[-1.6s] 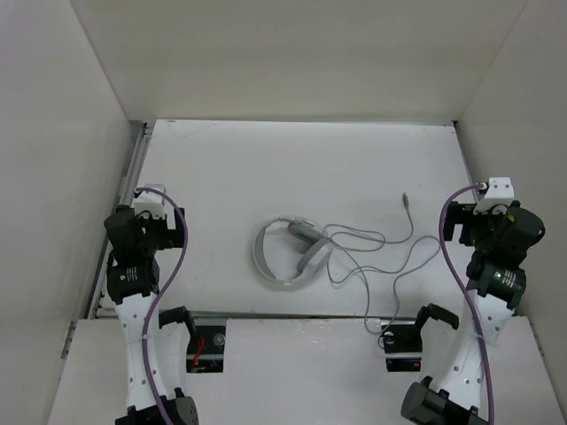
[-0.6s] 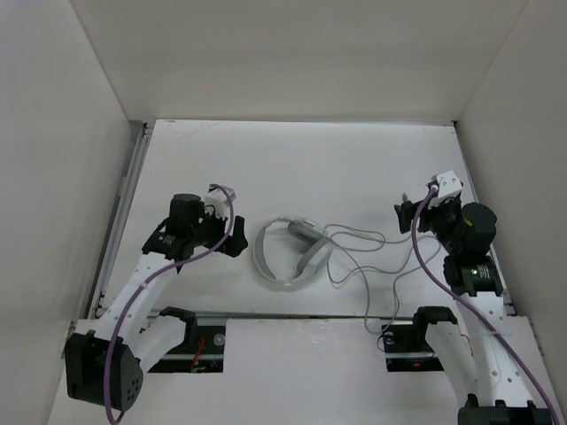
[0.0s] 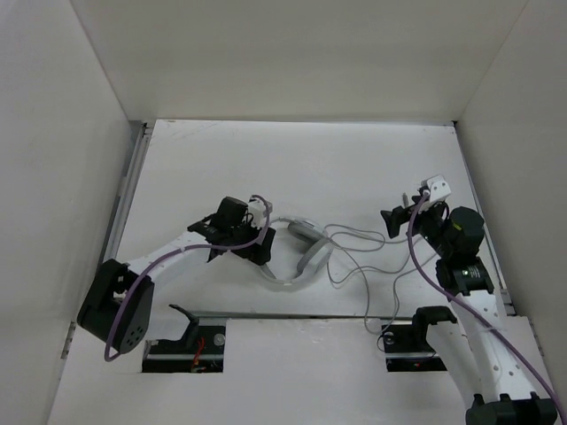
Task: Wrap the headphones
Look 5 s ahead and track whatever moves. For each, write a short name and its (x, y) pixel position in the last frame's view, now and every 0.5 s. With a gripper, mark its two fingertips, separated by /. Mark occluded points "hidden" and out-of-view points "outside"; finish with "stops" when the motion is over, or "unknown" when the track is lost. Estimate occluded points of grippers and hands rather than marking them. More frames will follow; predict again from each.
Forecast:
white over-ear headphones: (293, 251) (294, 253) (294, 254) (296, 256) (301, 254) (303, 236) (290, 192) (270, 153) (251, 128) (236, 114) (219, 96)
grey headphone cable: (381, 261) (381, 262) (382, 263) (382, 264) (383, 264) (381, 262) (364, 246) (356, 230) (351, 220) (348, 214) (343, 208)
robot's left gripper: (247, 246)/(268, 258) (259, 247)/(265, 250) (265, 243)/(268, 245) (256, 236)/(273, 244) (278, 239)/(282, 242) (274, 227)/(278, 229) (254, 176)/(258, 178) (233, 133)/(237, 134) (212, 120)/(216, 120) (203, 114)/(207, 114) (182, 91)/(186, 90)
robot's right gripper: (381, 210)/(410, 196) (382, 209)/(411, 196) (381, 211)/(410, 198) (381, 211)/(410, 197) (382, 212)/(411, 199) (373, 216)/(400, 200) (336, 225)/(355, 200) (316, 211)/(336, 187) (323, 185)/(347, 166) (299, 182)/(319, 160) (300, 191)/(306, 184)

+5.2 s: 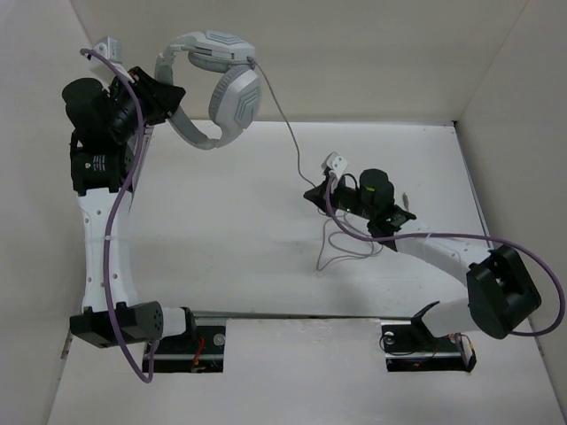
white over-ear headphones: (212, 89) (219, 114) (251, 152) (280, 173) (303, 175) (310, 156) (319, 135) (319, 114) (313, 97) (295, 81) (274, 64)
grey headphone cable: (340, 205) (338, 211) (338, 220) (343, 223) (349, 221) (349, 219) (348, 215) (339, 207) (329, 201) (322, 198) (315, 194)
robot's left gripper: (178, 89)/(182, 88) (174, 122)/(179, 121) (198, 149)/(203, 150) (258, 150)/(262, 153) (271, 142)/(276, 145) (277, 132)/(281, 135) (278, 100)/(283, 102) (279, 86)/(284, 87) (269, 75)/(274, 76) (258, 66)/(263, 66) (225, 56)/(230, 56)
robot's right gripper: (303, 194)/(303, 194) (321, 162)/(321, 162) (319, 108)/(319, 108) (297, 118)/(297, 118) (324, 94)/(324, 94) (340, 84)/(340, 84) (314, 106)/(314, 106) (300, 133)/(301, 130) (277, 161)/(277, 157) (254, 189)/(253, 185) (253, 215)/(253, 215)

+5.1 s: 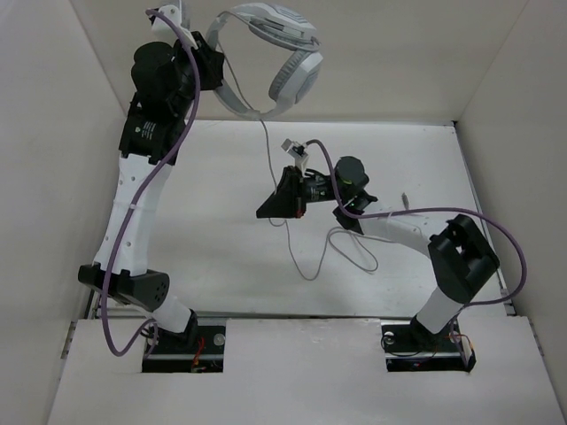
white over-ear headphones: (267, 60) (249, 68) (274, 131) (301, 155) (310, 170) (318, 179) (322, 150) (304, 100) (278, 62) (267, 73) (284, 136)
grey headphone cable: (314, 193) (316, 192) (334, 211) (346, 210) (348, 206) (347, 196) (344, 190) (326, 164) (306, 151) (300, 162) (322, 180)
robot's left gripper: (215, 54)/(220, 54) (193, 64)/(199, 64) (227, 113)/(232, 114) (261, 129)/(266, 131) (279, 138)/(283, 141) (292, 137)/(296, 141) (297, 106)/(302, 110) (263, 68)/(268, 70) (211, 41)/(217, 42) (192, 47)/(198, 47) (239, 107)/(243, 109)
robot's right gripper: (256, 213)/(256, 213) (263, 199)/(263, 199) (288, 151)/(288, 151) (316, 110)/(316, 110) (337, 95)/(338, 92) (331, 108)/(332, 106) (289, 161)/(290, 158) (283, 180)/(284, 177) (267, 208)/(266, 207) (257, 208)/(257, 208) (279, 151)/(279, 151)

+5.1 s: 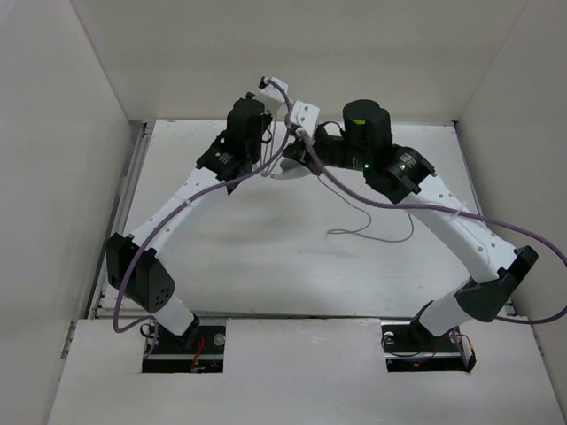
white over-ear headphones: (286, 143) (294, 154) (305, 175) (316, 170) (334, 152) (339, 116) (317, 60) (284, 50) (278, 84) (293, 131) (310, 148)
grey headphone cable: (324, 182) (329, 179) (331, 178) (334, 172) (338, 165) (330, 148) (304, 117) (282, 108) (281, 122) (297, 145) (307, 149)
robot's left gripper: (243, 111)/(247, 113) (257, 126)/(261, 129) (274, 147)/(278, 150) (286, 132)/(290, 135) (305, 100)/(309, 104) (311, 67)/(317, 71) (267, 24)/(274, 26) (202, 16)/(209, 17) (211, 55)/(217, 56) (249, 96)/(254, 99) (273, 113)/(277, 116)
robot's right gripper: (282, 151)/(282, 151) (330, 102)/(330, 102) (334, 77)/(334, 77) (357, 86)/(357, 86) (326, 124)/(327, 123) (293, 161)/(296, 157) (271, 194)/(271, 190) (258, 216)/(258, 216) (273, 153)/(273, 153) (325, 114)/(325, 114) (342, 80)/(342, 80)

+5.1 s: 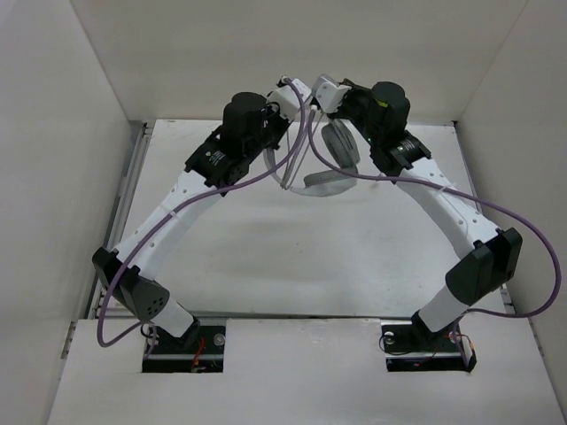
white over-ear headphones: (314, 151) (327, 158) (342, 130) (336, 93) (327, 73) (338, 82) (337, 82) (336, 82) (337, 82) (335, 81) (332, 81)
grey headphone cable: (309, 150) (318, 147) (323, 123) (312, 95) (304, 77) (315, 88) (314, 89) (313, 90) (315, 83) (312, 86) (310, 84)
robot's left gripper: (280, 116)/(284, 119) (293, 116)/(297, 120) (316, 92)/(320, 95) (283, 50)/(288, 52) (274, 45)/(279, 46) (290, 52)/(295, 54) (289, 52)/(294, 54) (290, 52)/(295, 54) (291, 53)/(296, 54) (288, 52)/(293, 53) (285, 50)/(290, 52)
robot's right gripper: (345, 79)/(345, 79) (349, 86)/(351, 85) (312, 135)/(315, 132) (297, 170)/(300, 165) (304, 150)/(308, 145) (324, 125)/(330, 119) (298, 142)/(300, 135) (300, 134)/(304, 128) (325, 113)/(331, 107) (324, 138)/(331, 132) (306, 151)/(310, 144)

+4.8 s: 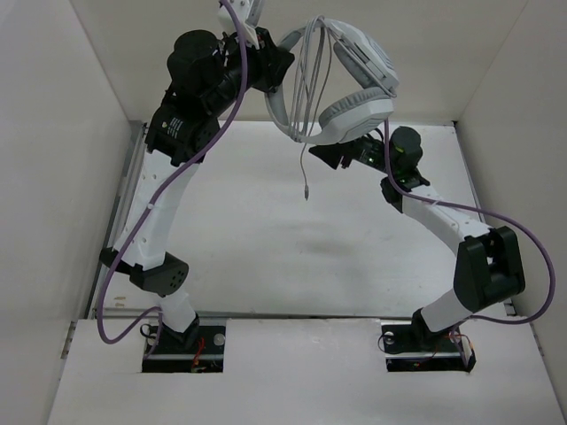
white over-ear headphones: (333, 81) (331, 81) (328, 81) (327, 82) (332, 86) (320, 78) (328, 85) (333, 86) (321, 71) (301, 64) (301, 68)
grey headphone cable: (310, 89) (309, 79) (306, 83) (305, 86) (309, 87) (299, 83) (306, 89) (310, 90) (297, 84) (286, 89) (277, 95)
robot's left gripper: (286, 51)/(291, 53) (285, 50)/(290, 52) (280, 52)/(285, 53) (281, 53)/(286, 55) (287, 55)/(292, 57) (271, 51)/(276, 52) (282, 56)/(287, 57) (289, 56)/(294, 58) (271, 40)/(276, 41) (250, 43)/(255, 44) (247, 46)/(252, 47)
robot's right gripper: (310, 148)/(315, 141) (298, 148)/(302, 141) (297, 153)/(302, 146) (297, 152)/(301, 145) (289, 141)/(293, 134) (298, 151)/(303, 144) (296, 141)/(300, 134) (288, 135)/(292, 130) (265, 195)/(265, 193) (273, 221)/(273, 221) (254, 228)/(254, 228)

